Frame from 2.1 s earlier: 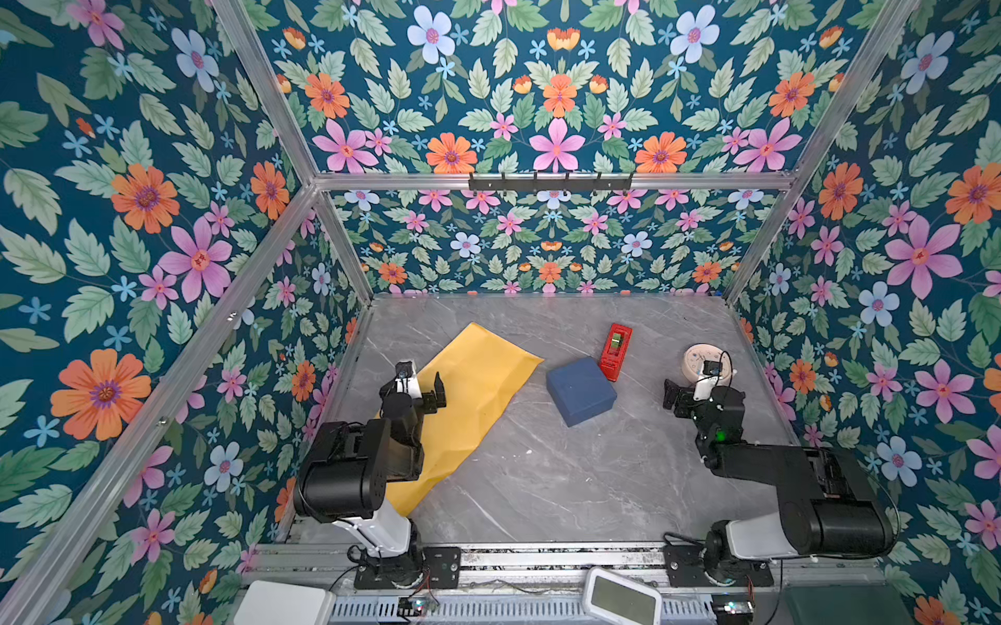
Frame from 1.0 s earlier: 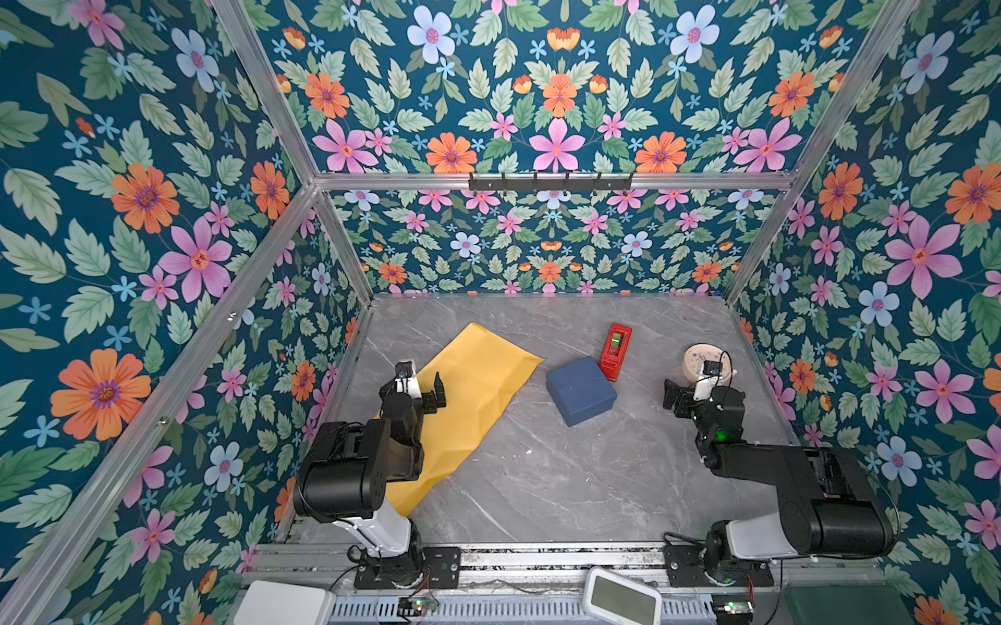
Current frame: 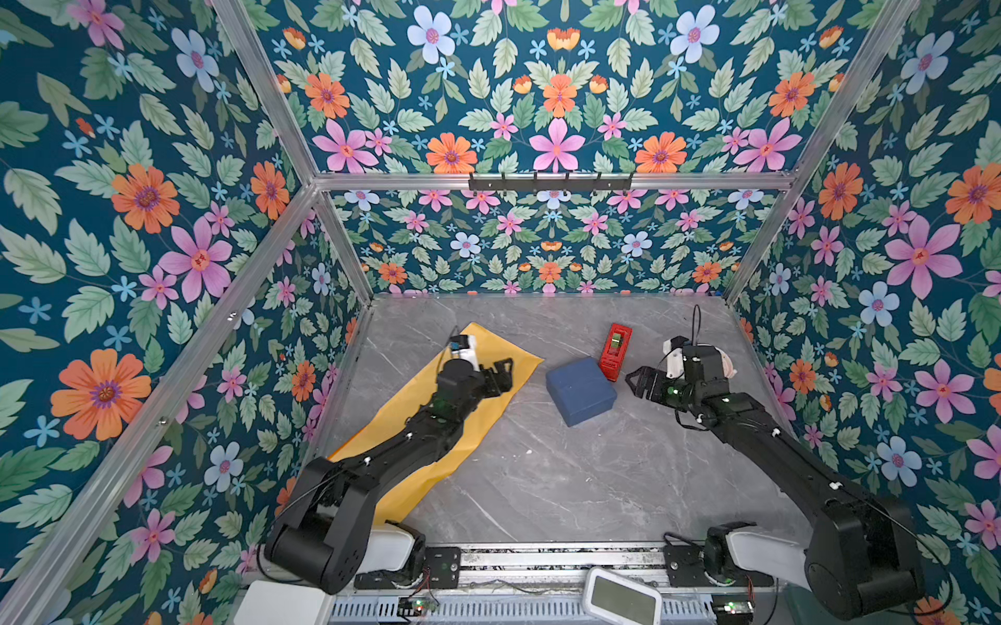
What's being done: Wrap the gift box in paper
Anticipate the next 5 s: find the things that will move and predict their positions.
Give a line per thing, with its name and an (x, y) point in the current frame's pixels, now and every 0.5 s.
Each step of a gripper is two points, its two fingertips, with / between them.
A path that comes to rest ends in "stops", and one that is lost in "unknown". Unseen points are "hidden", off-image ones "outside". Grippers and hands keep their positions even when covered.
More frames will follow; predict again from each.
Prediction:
blue gift box: (580, 391) (577, 387) (562, 368) (558, 355) stops
yellow-orange wrapping paper: (433, 423) (433, 423) (431, 422) (427, 420) (426, 418) (429, 420) (475, 417) (558, 421) (567, 433) (571, 442) (571, 446)
robot's left gripper: (483, 366)/(511, 360) (553, 395)/(576, 387) (538, 370)/(557, 358) (499, 356)/(529, 350) (488, 377)/(509, 381) (491, 382)/(492, 383) (547, 403)/(548, 404) (621, 466)/(621, 466) (623, 451)/(633, 475) (523, 417)/(541, 420) (509, 447)/(528, 446)
robot's right gripper: (627, 378)/(654, 387) (604, 386)/(620, 395) (579, 365)/(592, 373) (597, 366)/(616, 372) (615, 372)/(636, 379) (624, 367)/(646, 376) (653, 355)/(674, 369) (665, 361)/(687, 376) (660, 375)/(682, 391) (624, 410)/(643, 423) (626, 420)/(646, 432)

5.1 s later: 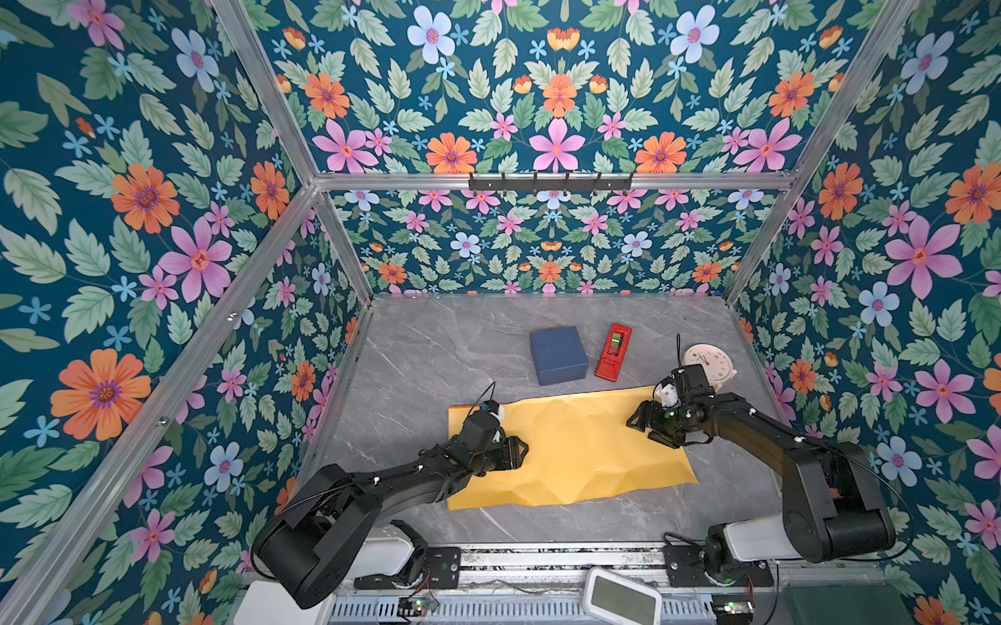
yellow-orange wrapping paper: (571, 447) (565, 451) (555, 466) (566, 475) (569, 465) (566, 461) stops
robot's left gripper: (507, 449)/(527, 447) (508, 408)/(532, 406) (498, 422)/(524, 419) (500, 437)/(525, 432) (498, 442)/(525, 438) (504, 421)/(531, 419) (487, 431)/(513, 427) (497, 444)/(520, 441) (492, 406)/(520, 402) (501, 357)/(524, 348) (501, 357)/(521, 347)
robot's right gripper: (627, 424)/(647, 436) (631, 431)/(652, 444) (621, 411)/(640, 423) (613, 449)/(633, 460) (615, 422)/(635, 430) (615, 394)/(635, 398) (616, 441)/(637, 448) (622, 421)/(642, 427) (599, 382)/(622, 387) (566, 338)/(590, 344) (550, 354)/(570, 361)

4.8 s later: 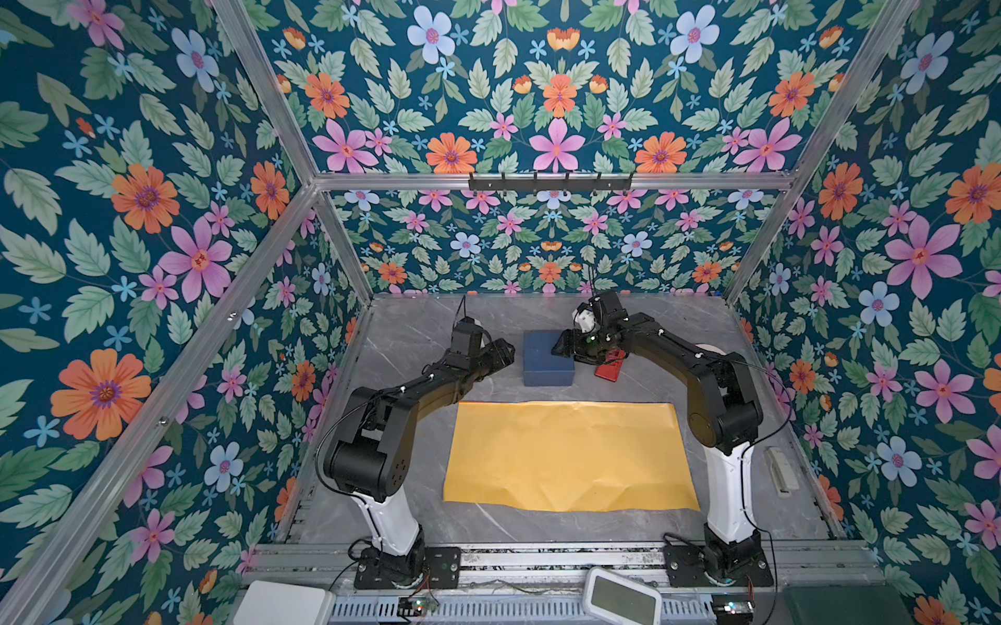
blue gift box: (547, 358) (539, 362) (542, 366) (554, 388) (568, 434) (567, 440) stops
robot's left gripper: (493, 359)/(514, 347) (510, 355)/(528, 347) (524, 359)/(540, 351) (540, 386)/(558, 379) (547, 433)/(568, 426) (545, 442)/(567, 435) stops
robot's right gripper: (553, 351)/(574, 357) (548, 356)/(568, 365) (549, 355)/(564, 365) (565, 382)/(579, 393) (575, 428)/(592, 437) (575, 432)/(592, 441) stops

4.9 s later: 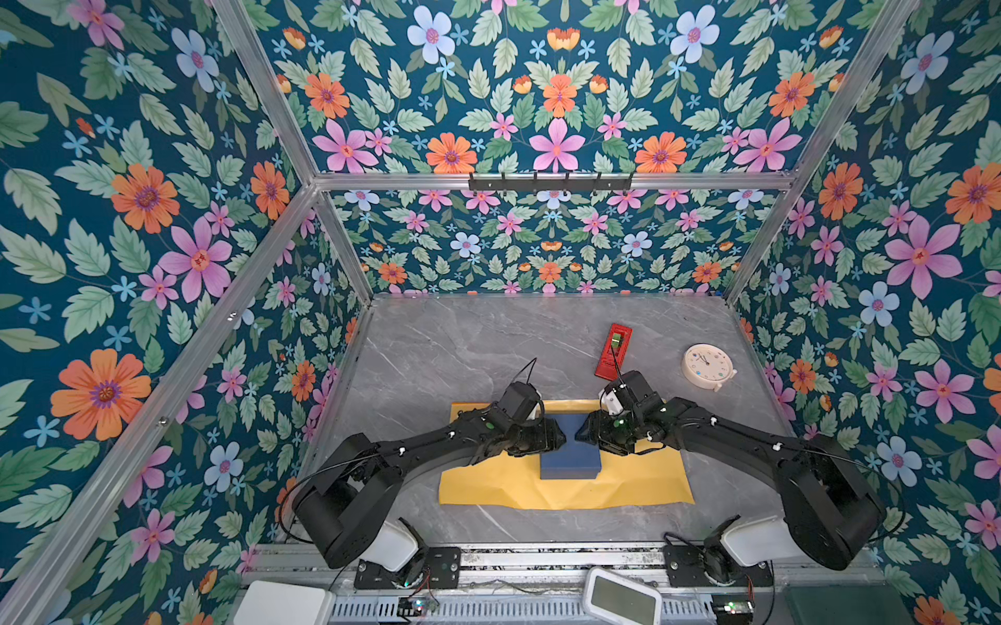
yellow-orange wrapping paper: (563, 455) (563, 455) (563, 455) (563, 455) (563, 455) (563, 455) (562, 454) (562, 453) (559, 453) (550, 453) (541, 452)
robot's left gripper: (544, 445)/(568, 440) (541, 440)/(572, 436) (542, 437)/(573, 433) (541, 433)/(573, 429) (531, 426)/(564, 422) (526, 408)/(559, 406) (531, 400)/(563, 400) (539, 397)/(570, 396) (543, 394)/(573, 394) (553, 402)/(581, 399) (581, 407)/(605, 401)
robot's right gripper: (575, 437)/(592, 445) (572, 432)/(597, 443) (575, 438)/(600, 448) (573, 435)/(596, 446) (573, 433)/(597, 444) (639, 436)/(676, 456) (661, 467)/(699, 492) (652, 464)/(680, 488) (668, 468)/(675, 475) (642, 451)/(643, 451) (600, 451)/(601, 451)

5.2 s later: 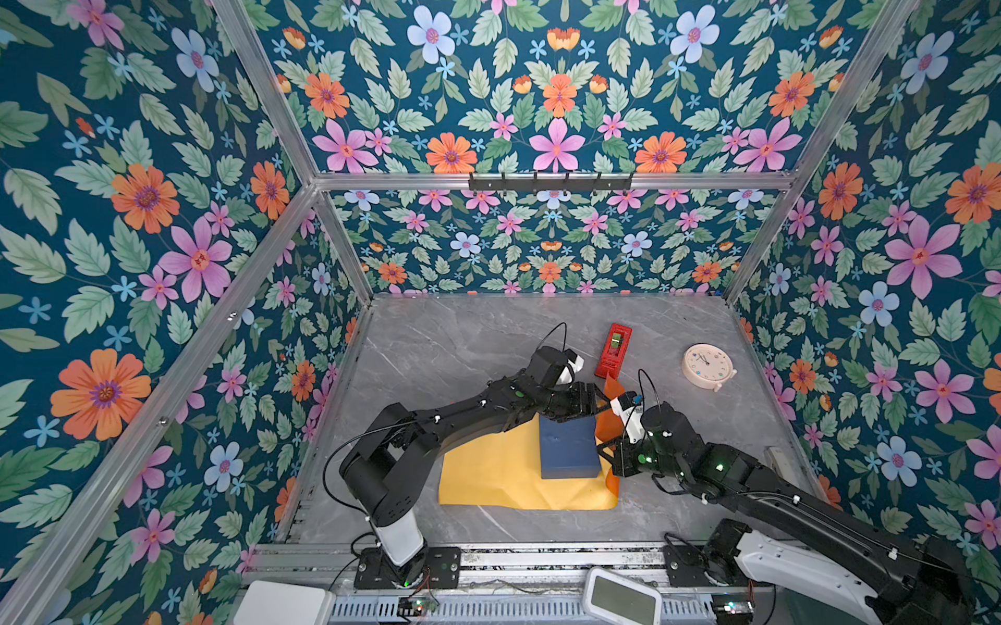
robot's left gripper: (589, 409)/(611, 403) (601, 408)/(605, 408) (598, 412)/(598, 412) (578, 419)/(578, 419) (561, 419)/(562, 419) (556, 420)/(557, 420) (553, 425)/(553, 424) (542, 425)/(552, 423) (535, 432)/(556, 428) (543, 438)/(553, 435) (543, 438)/(552, 436)
robot's right gripper: (596, 450)/(597, 450) (590, 451)/(590, 451) (586, 451)/(597, 448) (610, 420)/(635, 424) (595, 423)/(628, 432) (580, 426)/(611, 436) stops

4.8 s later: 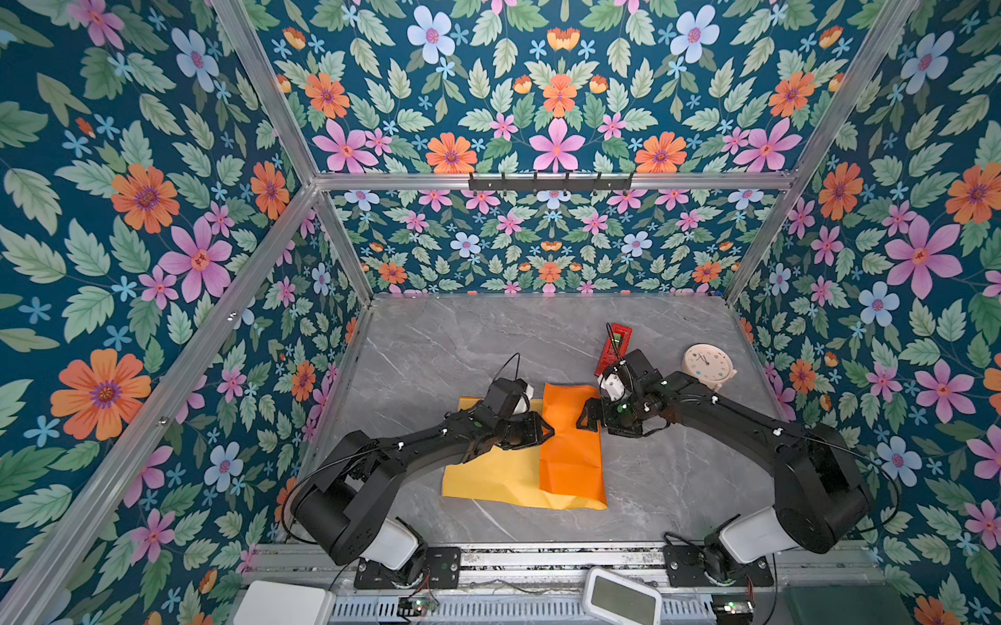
robot's right gripper: (577, 426)/(607, 431) (582, 437)/(602, 444) (574, 438)/(593, 445) (581, 435)/(606, 442) (585, 434)/(613, 444) (582, 435)/(610, 445) (581, 437)/(608, 446) (581, 435)/(609, 443) (573, 423)/(597, 430) (560, 403)/(584, 409) (576, 414)/(604, 422)

